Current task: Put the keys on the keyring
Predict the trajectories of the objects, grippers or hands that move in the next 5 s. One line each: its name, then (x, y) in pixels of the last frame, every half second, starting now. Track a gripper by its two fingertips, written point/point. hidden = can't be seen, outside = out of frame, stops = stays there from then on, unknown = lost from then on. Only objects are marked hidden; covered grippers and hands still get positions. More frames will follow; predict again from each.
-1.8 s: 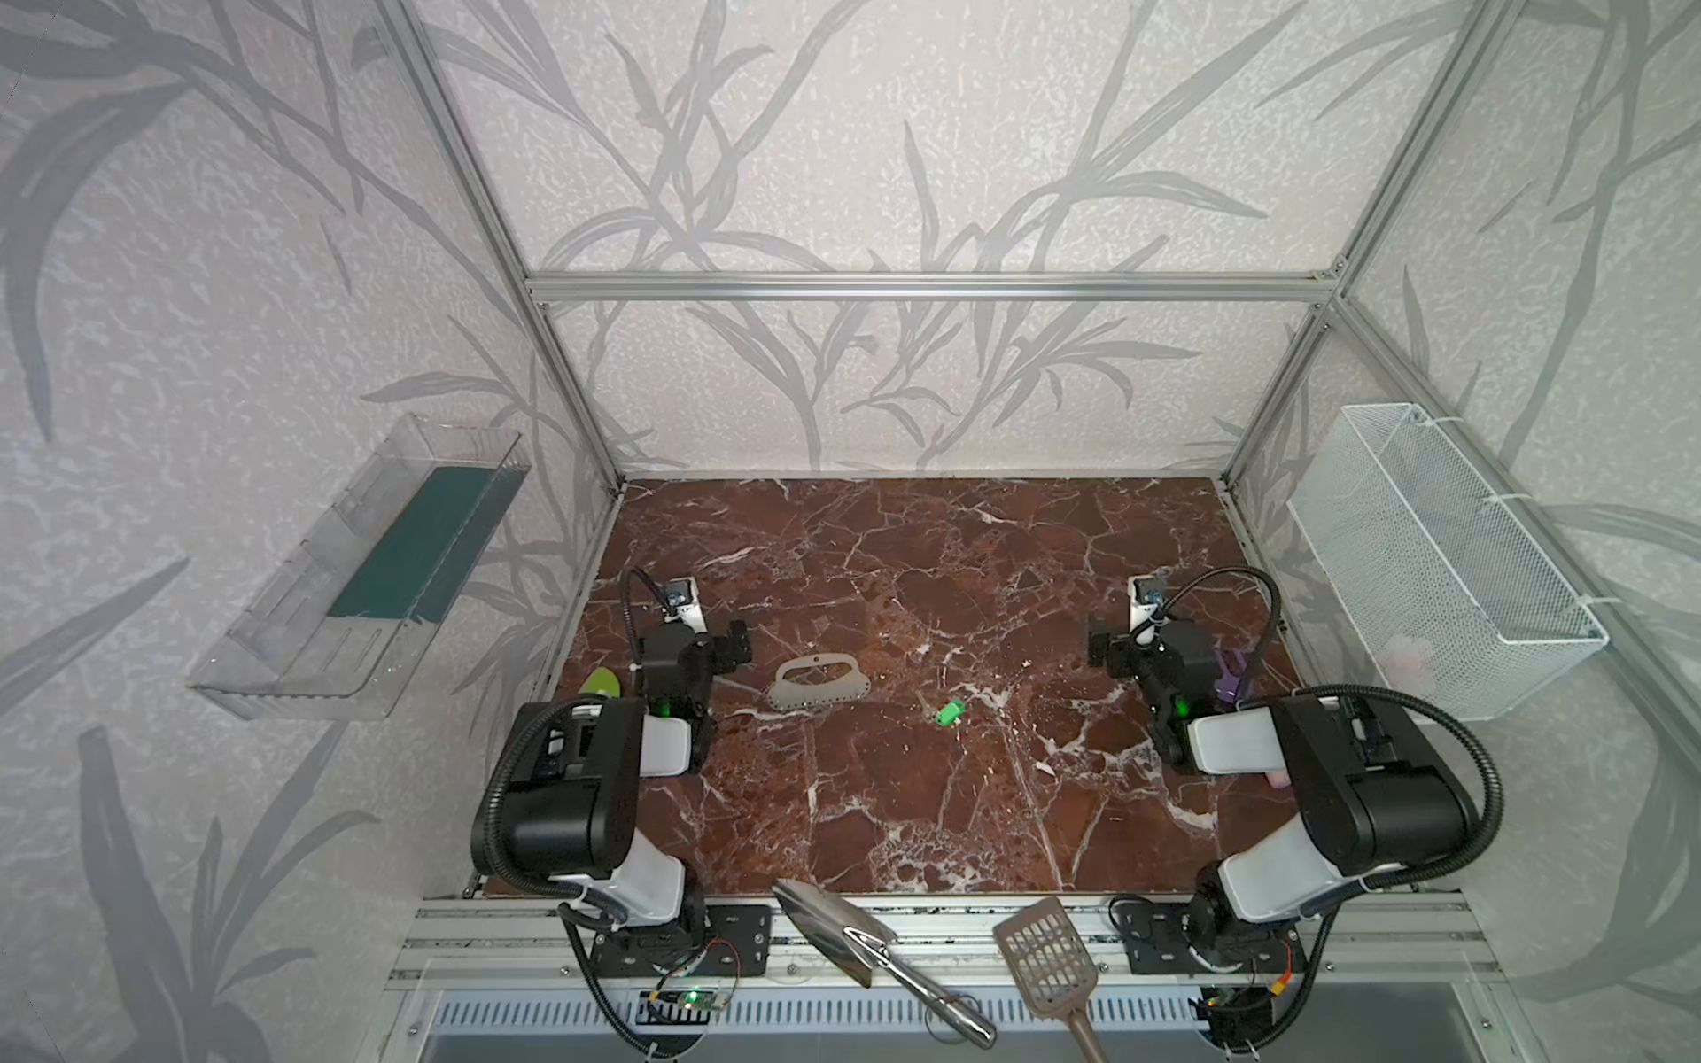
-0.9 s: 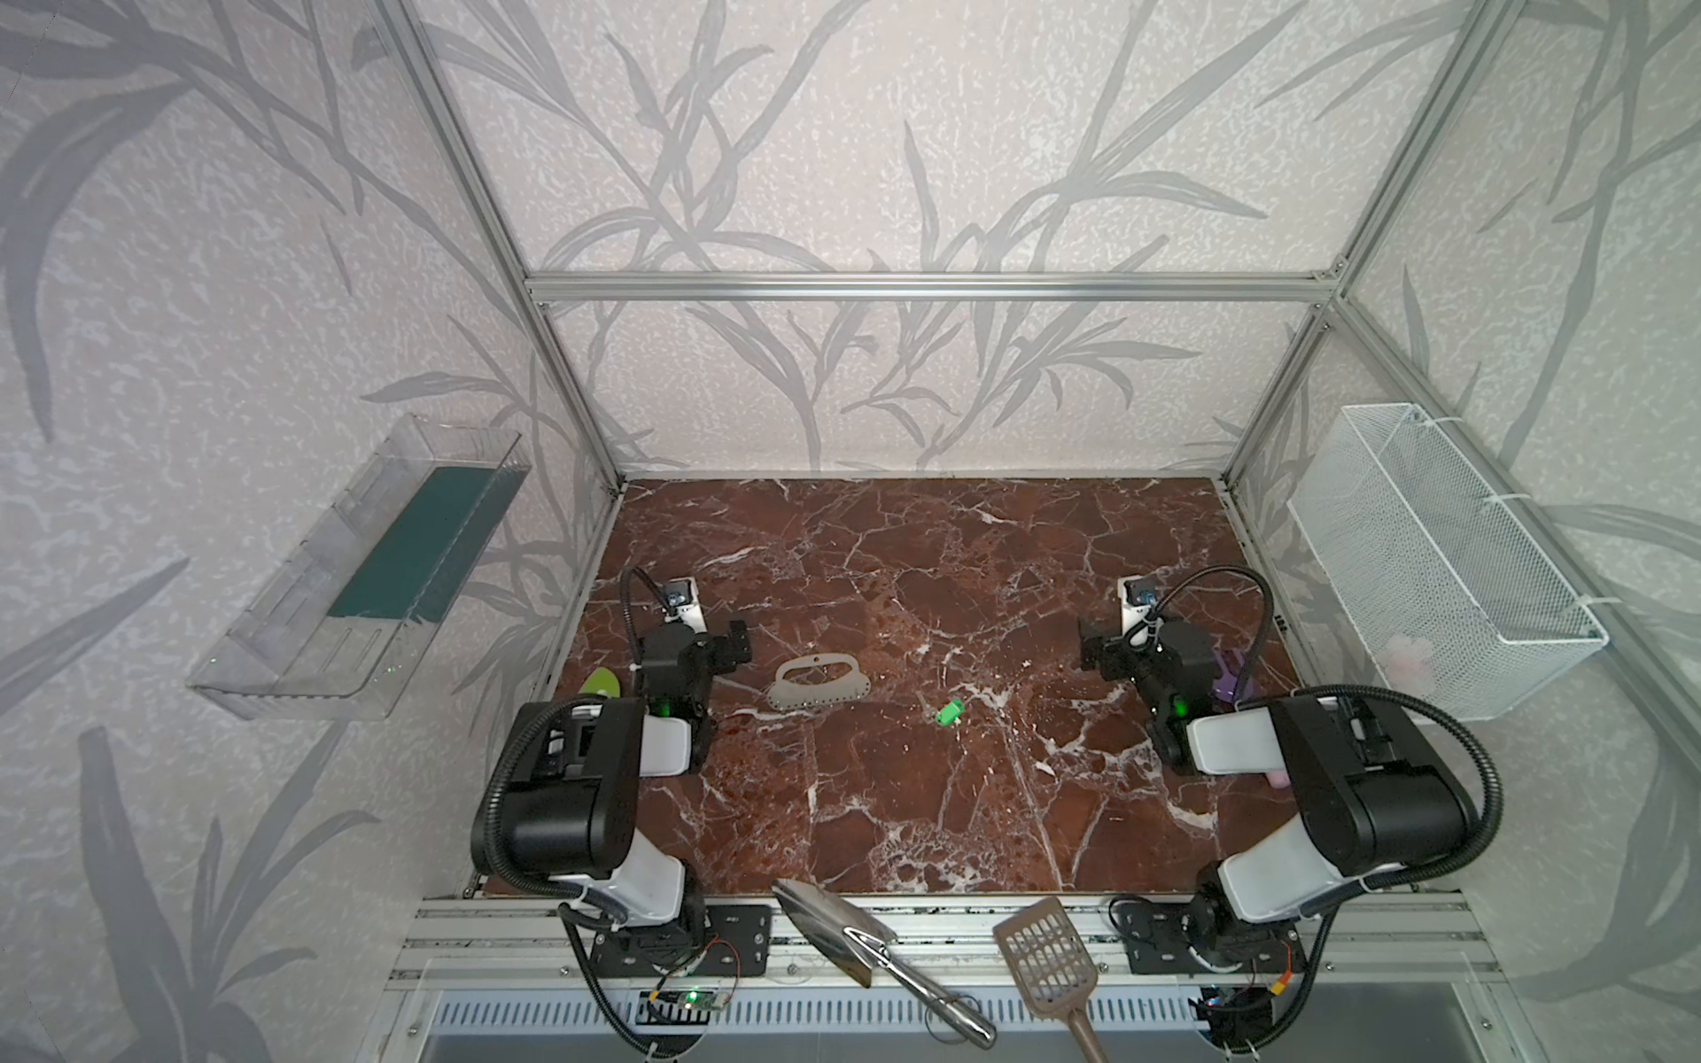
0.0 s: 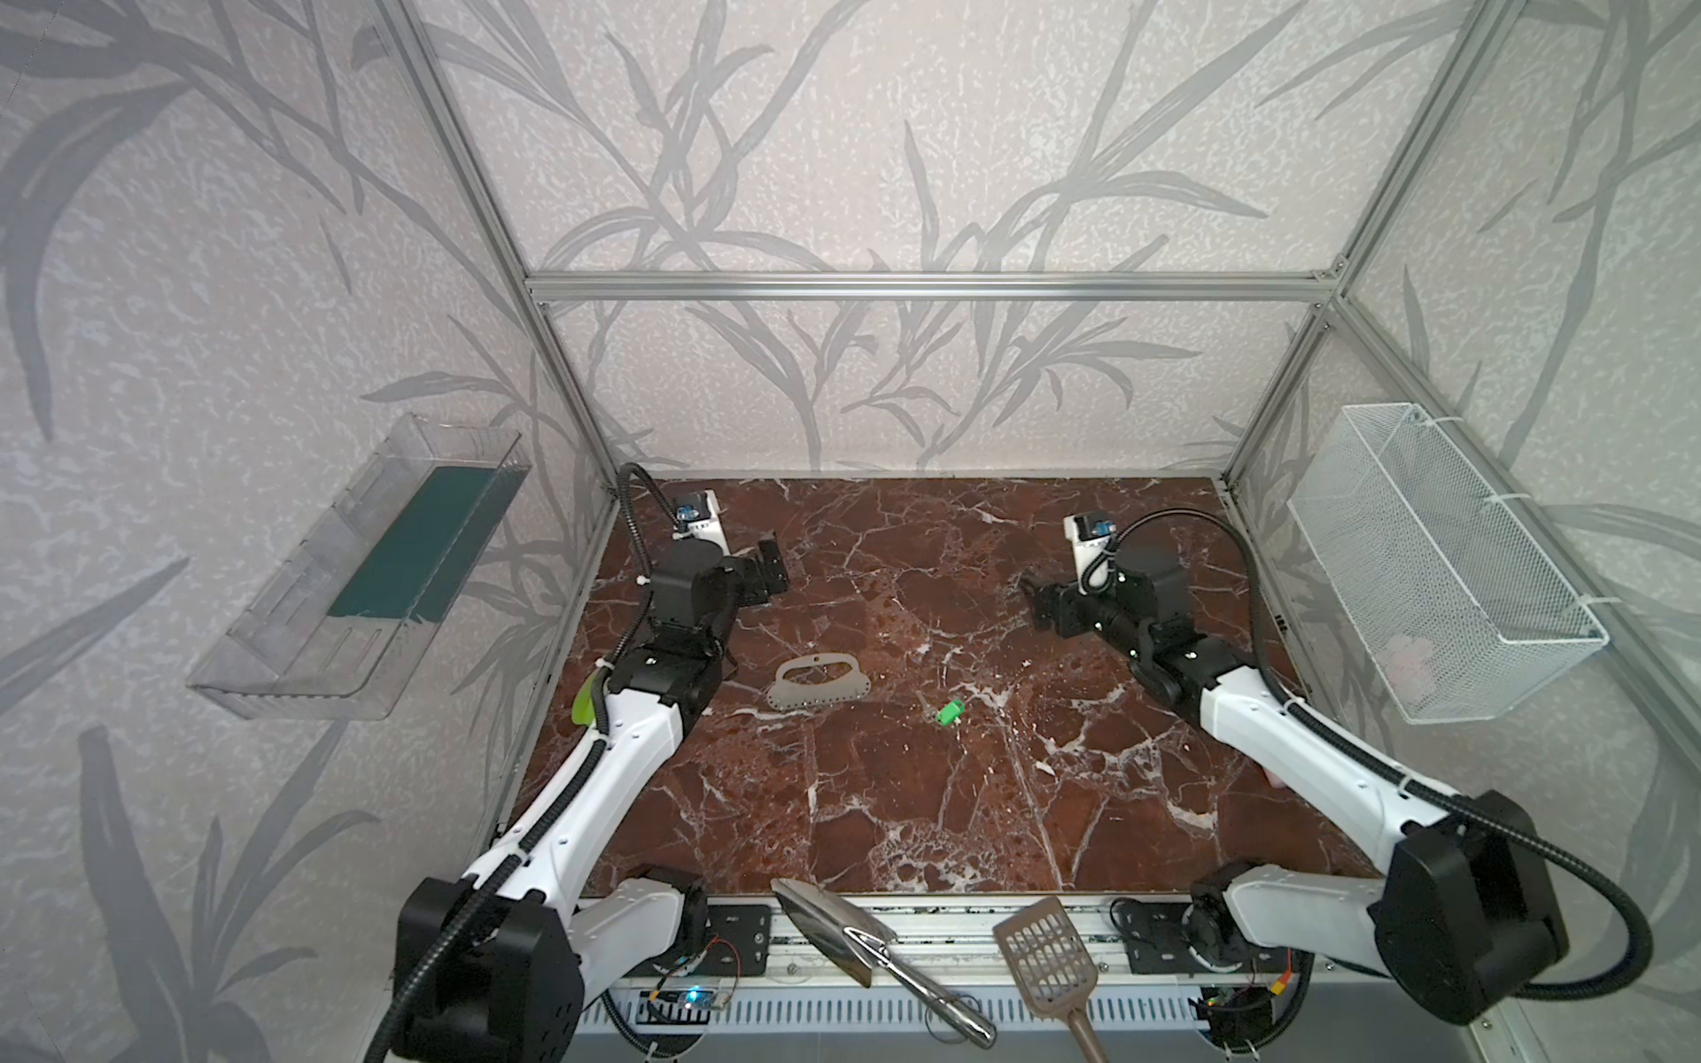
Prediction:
metal keyring plate with rings: (819, 680) (819, 680) (819, 680) (819, 680) (819, 680) (819, 680) (816, 680) (828, 672) (874, 646) (888, 595) (890, 577)
left gripper: (773, 547)/(781, 587) (781, 595)/(787, 630) (777, 606)/(783, 640) (773, 617)/(779, 651) (773, 617)/(779, 651) (771, 617)/(776, 651) (771, 617)/(776, 651) (778, 592)/(785, 632) (800, 545)/(803, 593) (847, 554)/(839, 587) (866, 558)/(853, 582)
right gripper: (1023, 582)/(1031, 619) (906, 662)/(928, 694) (878, 671)/(897, 702) (850, 680)/(866, 710) (850, 680)/(866, 710) (850, 680)/(864, 704) (848, 683)/(857, 695) (861, 663)/(867, 672) (861, 611)/(864, 619) (871, 547)/(871, 555) (890, 518)/(890, 526)

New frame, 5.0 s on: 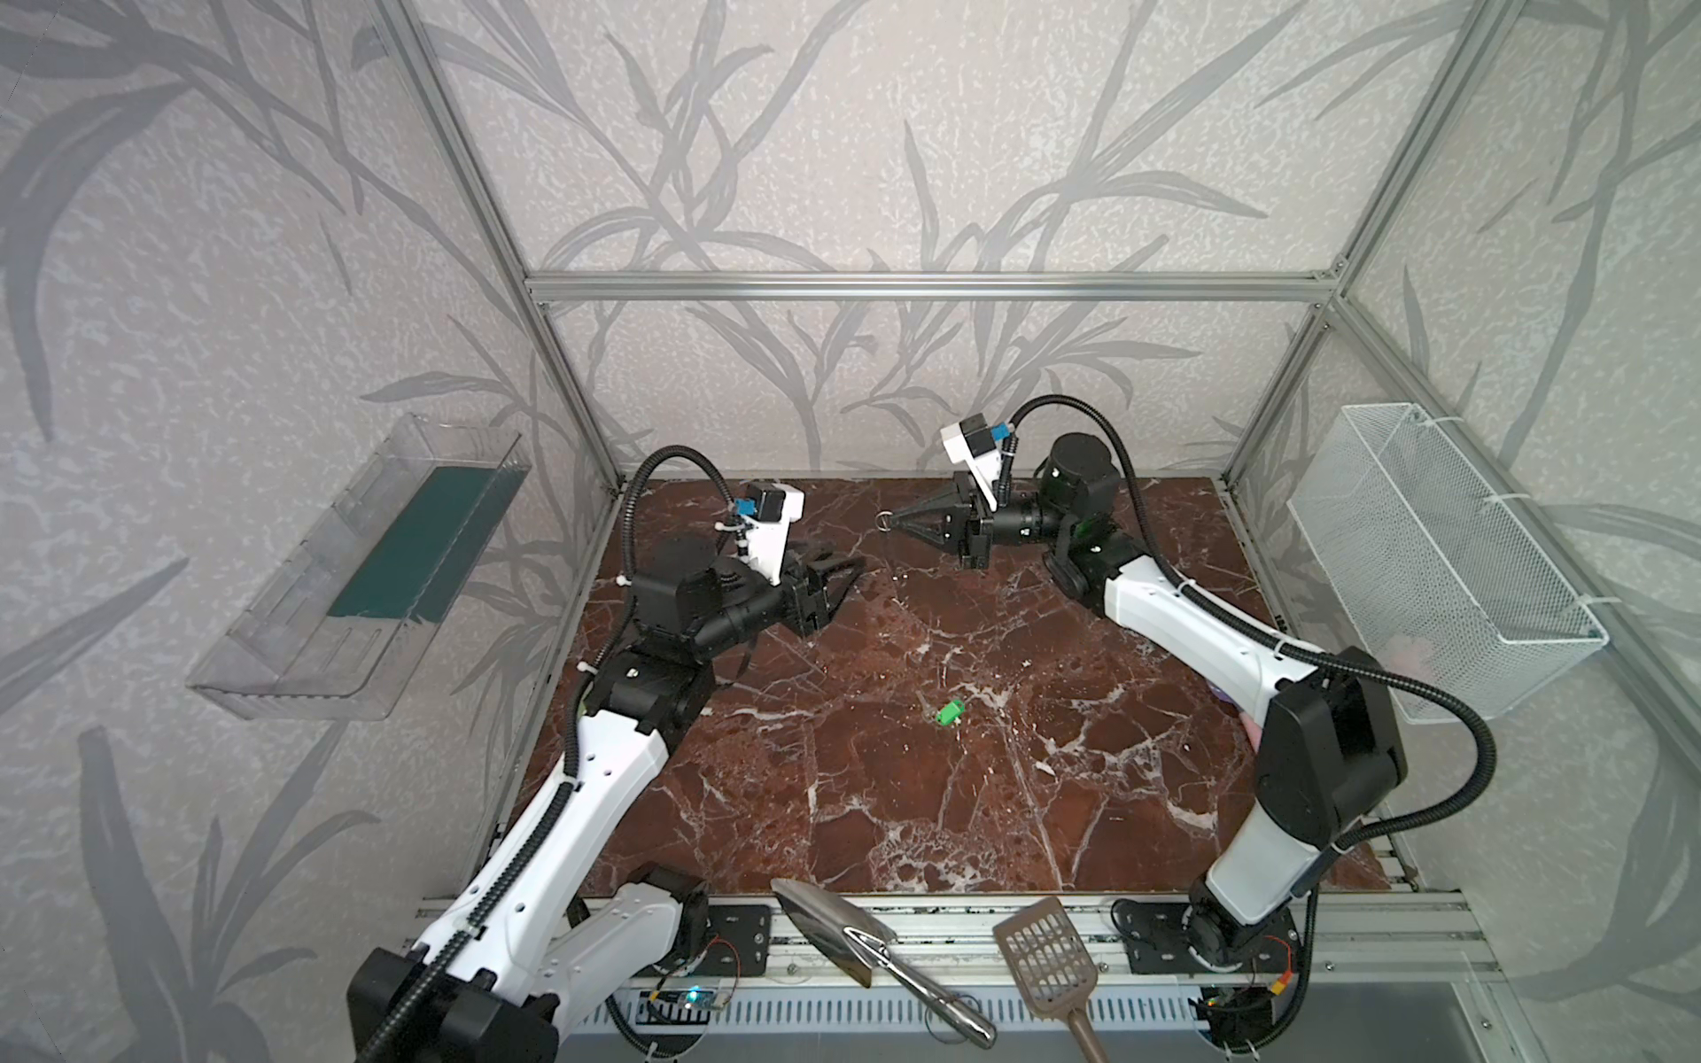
metal keyring plate with rings: (890, 577) (882, 590) (896, 601) (892, 597) (889, 594) (885, 590) (897, 617) (903, 645) (905, 653) (915, 657) (919, 659)
left gripper: (866, 558)/(853, 582) (874, 542)/(861, 566) (880, 537)/(869, 558) (882, 538)/(874, 554) (885, 539)/(880, 549) (888, 539)/(885, 545) (904, 564)/(901, 569) (914, 597)/(911, 602) stops
right gripper: (890, 518)/(890, 526) (885, 529)/(888, 534) (885, 531)/(888, 537) (888, 528)/(891, 539) (890, 524)/(895, 542) (893, 521)/(898, 545) (930, 538)/(931, 571) (935, 572)/(937, 602) (934, 588)/(935, 611) (925, 596)/(927, 611) (923, 604)/(923, 611)

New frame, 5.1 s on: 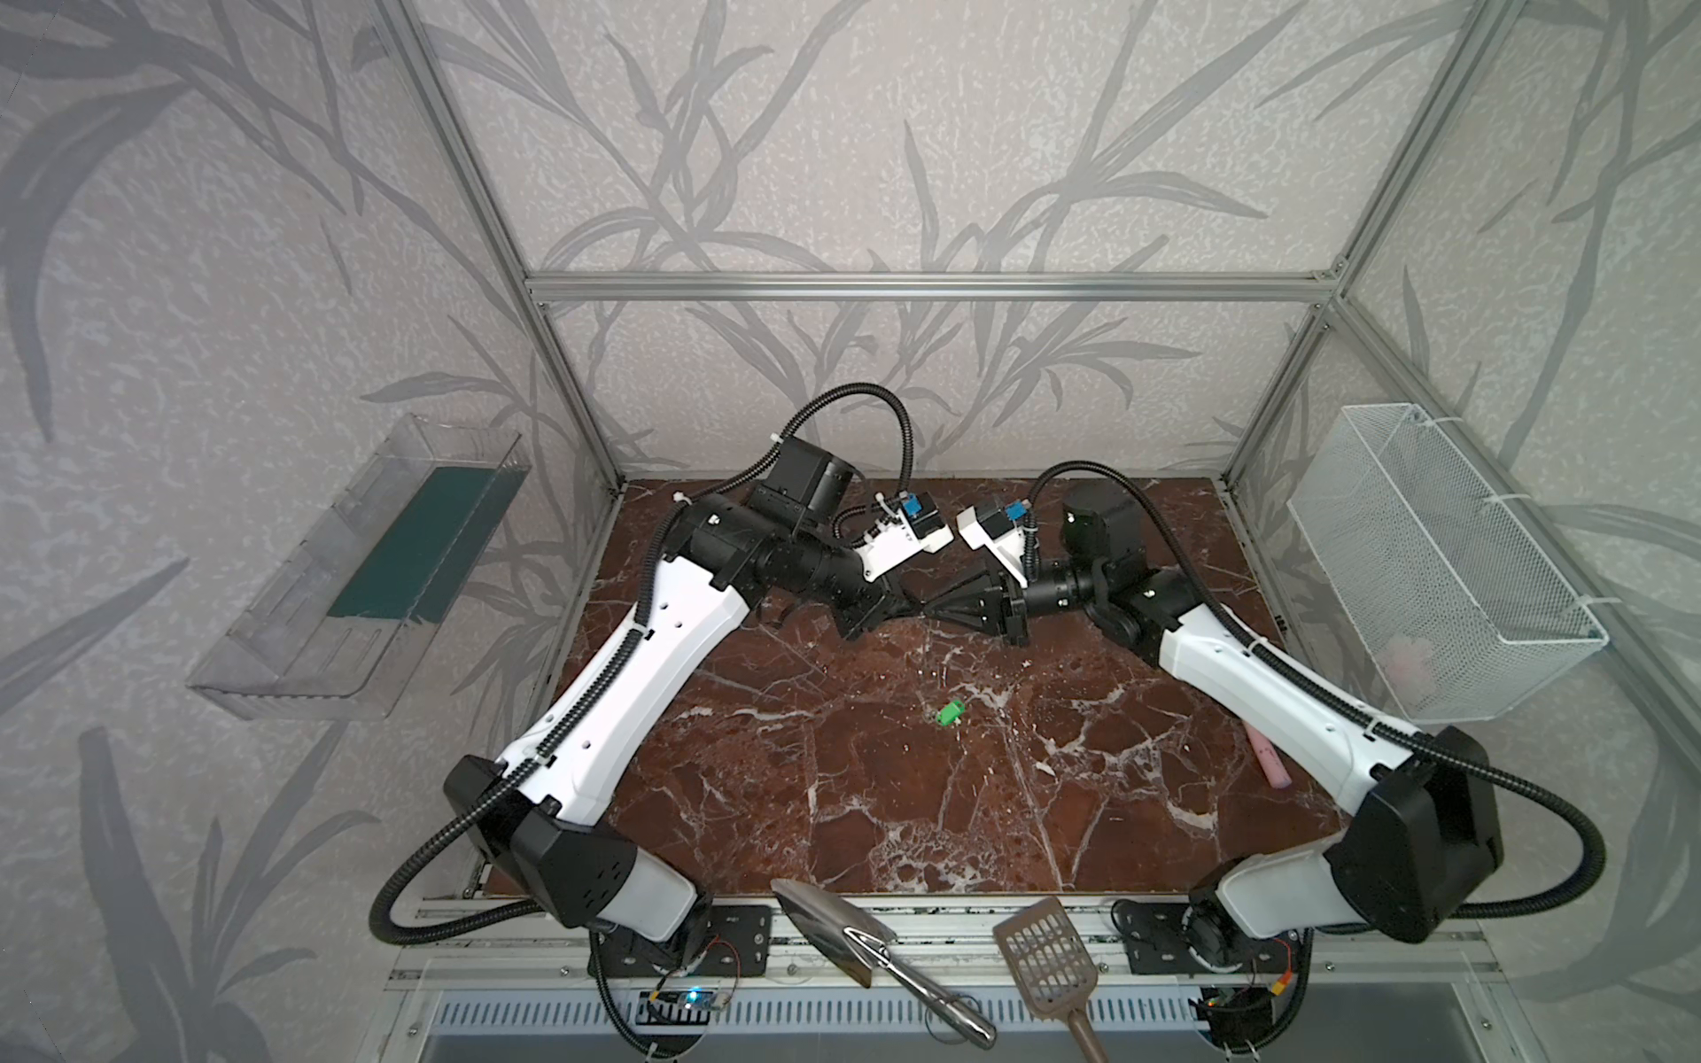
left gripper: (922, 606)/(920, 611) (921, 603)/(916, 610) (909, 603)/(909, 615) (905, 593)/(905, 608) (911, 586)/(908, 598) (913, 590)/(911, 603) (916, 591)/(913, 603) (918, 587)/(915, 597) (920, 580)/(917, 589) stops
right gripper: (922, 606)/(922, 611) (922, 604)/(922, 610) (921, 597)/(921, 602) (920, 584)/(920, 590) stops

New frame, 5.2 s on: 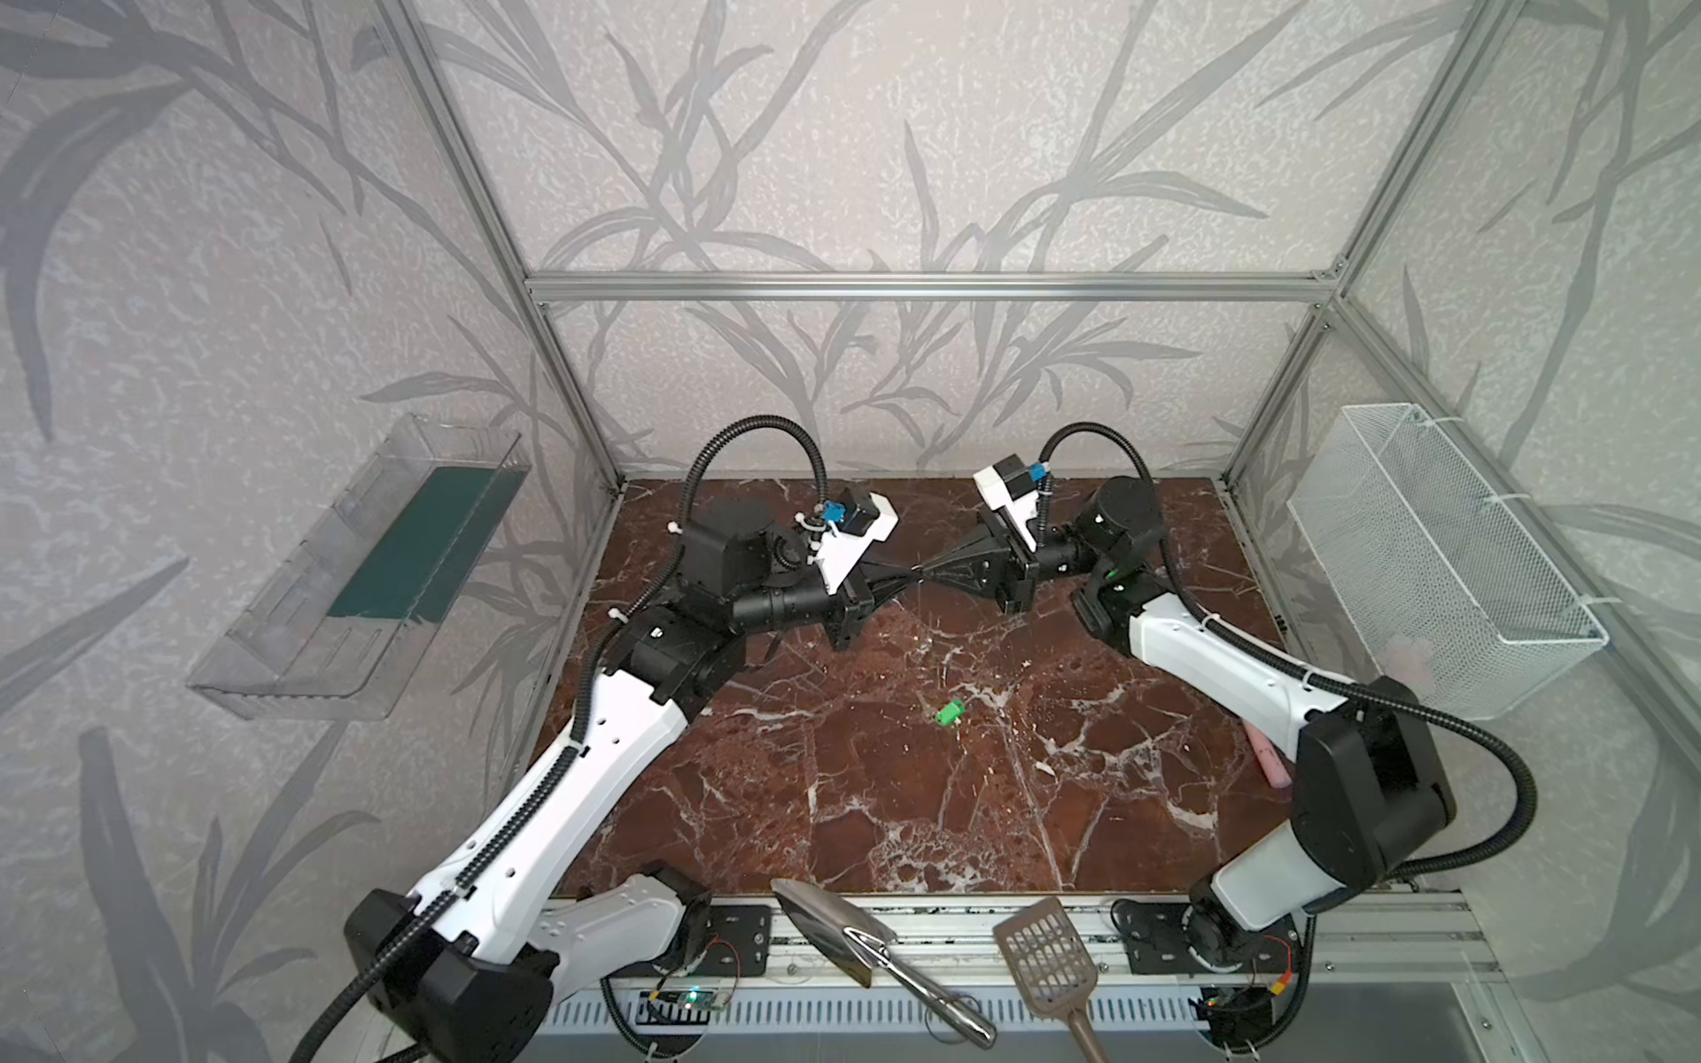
metal keyring plate with rings: (917, 625) (898, 625) (902, 633) (909, 651) (914, 662) (914, 672) (914, 657) (917, 656) (914, 640) stops
left gripper: (920, 571)/(917, 577) (904, 577)/(901, 582) (908, 586)/(905, 591) (914, 601)/(912, 606) (914, 606)/(912, 611) (914, 606)/(912, 611) (904, 603)/(907, 619) (906, 601)/(904, 612) stops
right gripper: (917, 569)/(920, 577) (928, 563)/(933, 595) (928, 582)/(929, 610) (920, 601)/(922, 622) (914, 611)/(914, 619) (914, 611)/(914, 619) (914, 601)/(914, 609) stops

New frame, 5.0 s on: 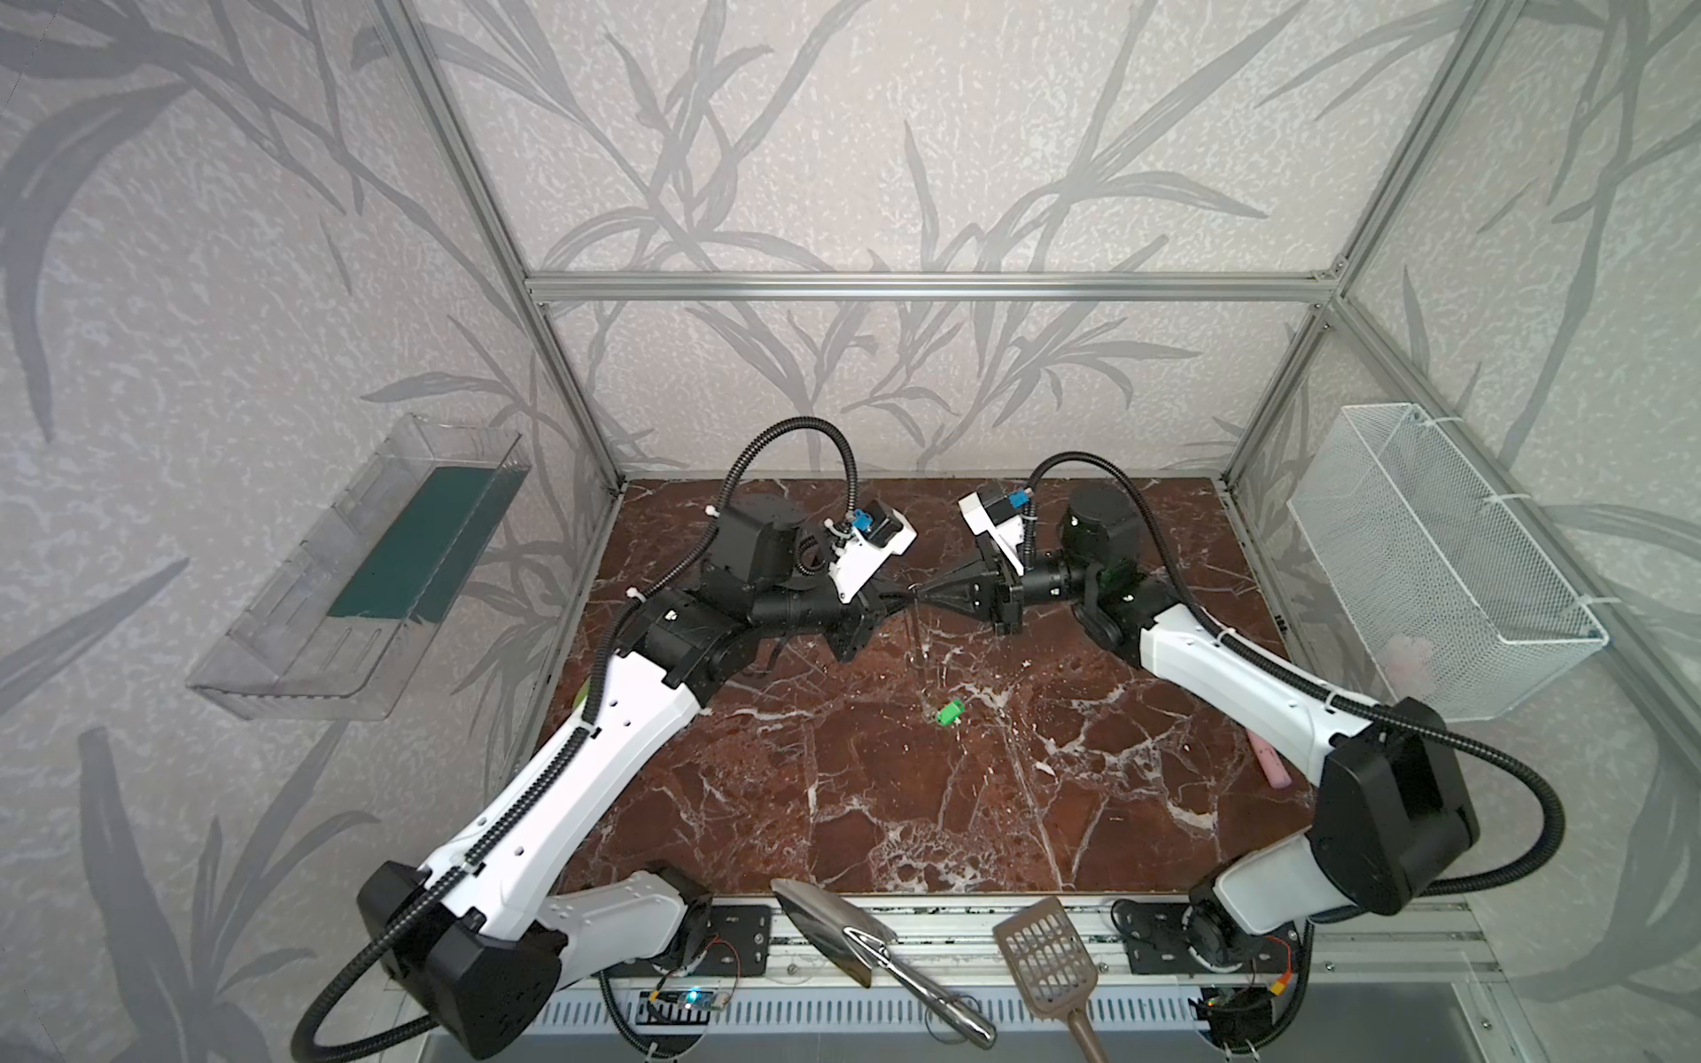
metal keyring plate with rings: (914, 640) (898, 619) (896, 627) (872, 617) (869, 619) (869, 619) (869, 619) (870, 621) (881, 625) (893, 630) (901, 631)
key with green tag: (952, 710) (952, 710) (952, 710) (952, 710) hidden hidden hidden hidden (933, 625) (927, 608) (919, 594)
left gripper: (914, 598)/(912, 603) (898, 570)/(894, 575) (880, 582)/(874, 587) (872, 590)/(866, 595) (872, 593)/(866, 598) (872, 593)/(866, 598) (872, 593)/(866, 598) (873, 593)/(868, 598) (881, 593)/(875, 598) (893, 595)/(888, 601) (905, 597)/(900, 602)
right gripper: (912, 590)/(914, 601) (926, 598)/(930, 627) (946, 662)/(962, 683) (938, 718)/(957, 733) (935, 714)/(950, 727) (934, 712)/(945, 721) (936, 709)/(942, 714) (936, 660)/(940, 666) (933, 611)/(936, 617) (927, 593)/(930, 599) (921, 582)/(923, 587)

